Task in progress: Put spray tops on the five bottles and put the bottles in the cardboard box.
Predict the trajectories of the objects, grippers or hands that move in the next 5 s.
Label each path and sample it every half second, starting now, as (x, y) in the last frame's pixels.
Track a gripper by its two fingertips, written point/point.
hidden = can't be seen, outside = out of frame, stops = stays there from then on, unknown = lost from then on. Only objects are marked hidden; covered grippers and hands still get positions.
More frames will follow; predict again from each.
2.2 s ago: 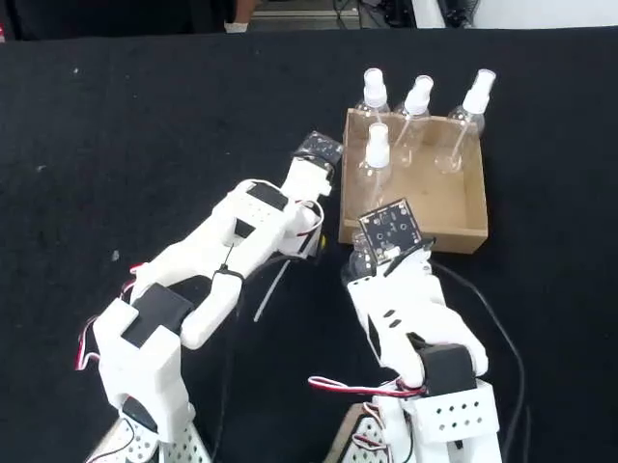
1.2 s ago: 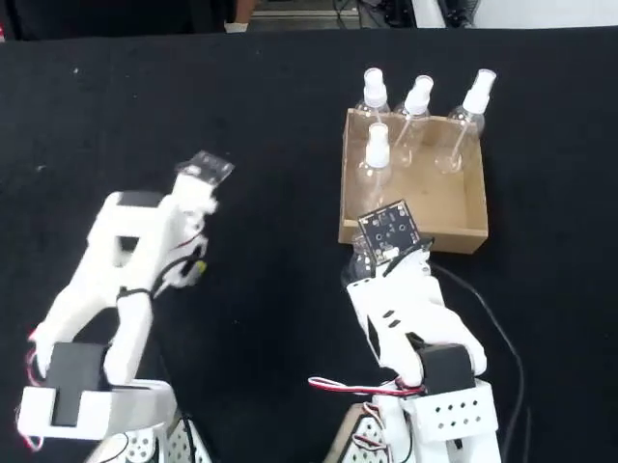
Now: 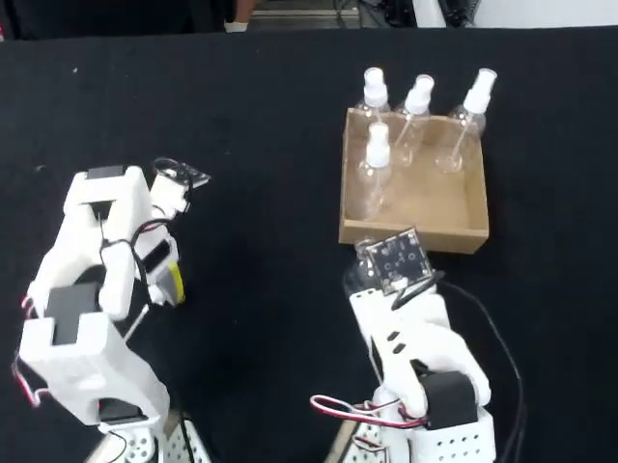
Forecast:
white spray top with tube: (156, 293) (163, 260) (169, 227) (204, 108) (238, 85) (260, 98) (244, 116) (241, 143) (279, 150) (301, 147) (321, 150)
clear plastic bottle: (368, 269) (359, 251) (349, 233) (344, 212) (324, 220) (298, 237) (298, 237) (299, 237) (299, 237) (310, 234) (318, 232)
left gripper: (160, 294)/(182, 300) (166, 240)/(191, 245) (171, 186)/(200, 189) (185, 77)/(229, 80) (214, 52)/(264, 53) (239, 65)/(287, 69) (223, 83)/(274, 92) (219, 107)/(273, 122) (263, 113)/(312, 131) (291, 110)/(334, 127) (318, 110)/(358, 130)
right gripper: (346, 273)/(380, 261) (330, 244)/(369, 229) (315, 215)/(358, 197) (308, 190)/(356, 175) (289, 201)/(332, 183) (260, 221)/(295, 197) (260, 221)/(295, 197) (260, 221)/(296, 197) (261, 221)/(297, 197) (272, 217)/(311, 195) (282, 214)/(322, 194)

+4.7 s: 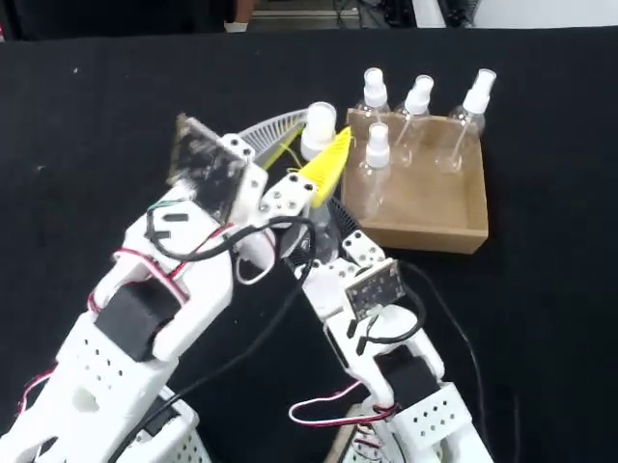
white spray top with tube: (317, 146) (323, 153) (349, 188) (367, 180) (447, 179) (572, 187) (604, 194) (604, 216) (608, 228) (608, 231) (606, 233)
clear plastic bottle: (317, 232) (320, 231) (344, 214) (363, 212) (436, 214) (553, 219) (587, 222) (589, 239) (592, 247) stops
left gripper: (312, 109)/(350, 126) (322, 111)/(363, 133) (322, 112)/(363, 133) (293, 95)/(336, 115) (266, 84)/(311, 103) (250, 82)/(299, 100) (251, 82)/(299, 100) (251, 82)/(299, 100) (256, 80)/(303, 99) stops
right gripper: (280, 214)/(321, 194) (283, 213)/(323, 194) (310, 193)/(358, 178) (329, 190)/(379, 180) (407, 187)/(463, 189) (535, 186)/(590, 204) (573, 190)/(616, 215) (578, 206)/(616, 234) (584, 214)/(616, 244) (581, 218)/(616, 252) (576, 222)/(616, 261)

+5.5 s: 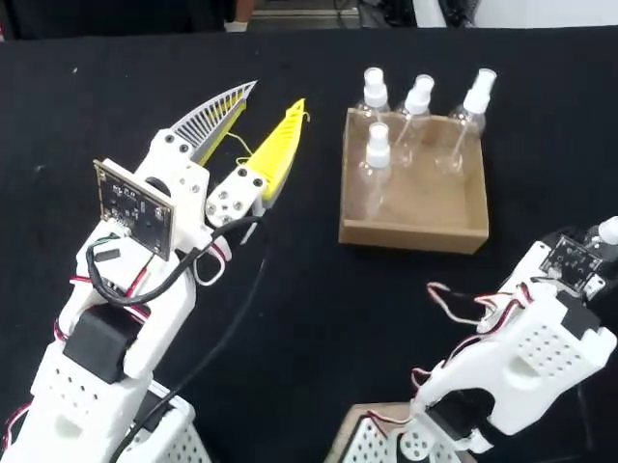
right gripper: (572, 226)/(616, 270) (577, 222)/(616, 265) (582, 221)/(616, 261) (585, 223)/(616, 260) (588, 223)/(616, 258) (592, 222)/(616, 258) (596, 222)/(616, 258) (594, 228)/(616, 263) (580, 242)/(612, 271) (559, 263)/(592, 289) (558, 268)/(589, 294)

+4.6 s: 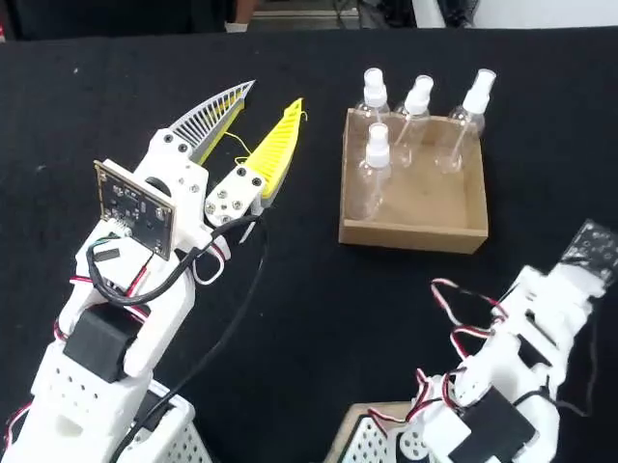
white spray top with tube: hidden hidden hidden hidden (584, 240) (589, 236) (610, 226) hidden hidden hidden hidden
clear plastic bottle: hidden hidden hidden hidden hidden hidden (588, 277) (600, 270) (608, 272) (614, 270) (596, 250)
left gripper: (255, 80)/(302, 97) (255, 80)/(302, 97) (255, 80)/(302, 97) (255, 80)/(302, 97) (255, 80)/(302, 97) (255, 80)/(302, 97) (257, 84)/(303, 101) (234, 127)/(272, 138) (220, 159)/(255, 165) (218, 164)/(252, 170) (216, 164)/(250, 169)
right gripper: (555, 267)/(587, 293) (558, 268)/(589, 294) (572, 272)/(601, 299) (569, 268)/(600, 296) (566, 265)/(599, 292) (556, 268)/(594, 295) (565, 258)/(608, 290) (602, 233)/(616, 275) (616, 223)/(616, 270) (616, 217)/(616, 265) (592, 199)/(610, 241)

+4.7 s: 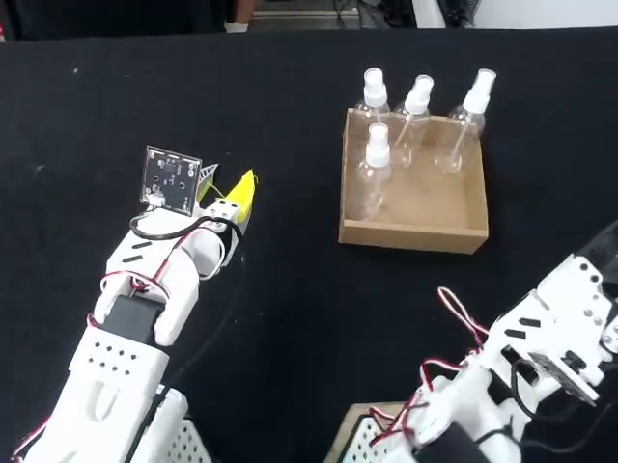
white spray top with tube: hidden hidden hidden (517, 157) (462, 143) (521, 151) (587, 168) (601, 155) (612, 145) hidden hidden
clear plastic bottle: (616, 268) (583, 238) (550, 208) (487, 189) (444, 190) (503, 201) (561, 216) (579, 198) (598, 186) (616, 196) hidden
left gripper: (218, 164)/(252, 170) (215, 163)/(249, 169) (212, 162)/(245, 168) (202, 160)/(235, 163) (199, 162)/(233, 165) (210, 178)/(243, 182) (211, 179)/(243, 182) stops
right gripper: (616, 214)/(616, 263) (574, 189)/(604, 226) (530, 164)/(591, 189) (461, 150)/(537, 161) (416, 149)/(486, 153) (477, 165)/(544, 183) (545, 170)/(606, 194) (564, 153)/(613, 180) (587, 145)/(616, 176) (616, 167)/(616, 205) (616, 175)/(616, 214)

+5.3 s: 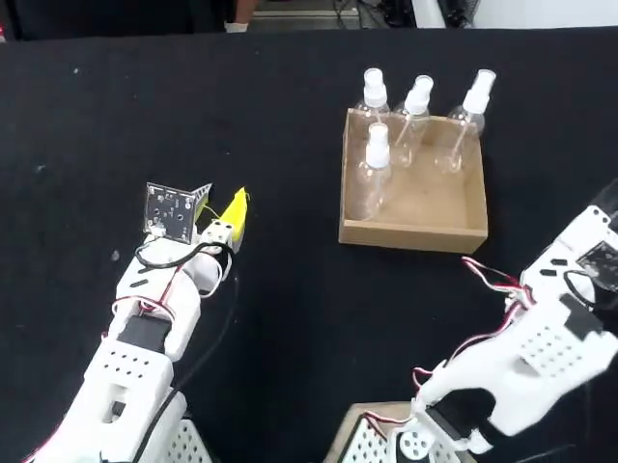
clear plastic bottle: (616, 212) (614, 224) (608, 227) (602, 229) (601, 232) (601, 241) (601, 241) (601, 241) hidden hidden hidden
right gripper: (616, 178)/(616, 218) (616, 186)/(616, 228) (614, 191)/(616, 232) (610, 197)/(616, 236) (606, 201)/(616, 243) (589, 219)/(616, 266) (599, 214)/(616, 262) (612, 209)/(616, 257) outside outside outside

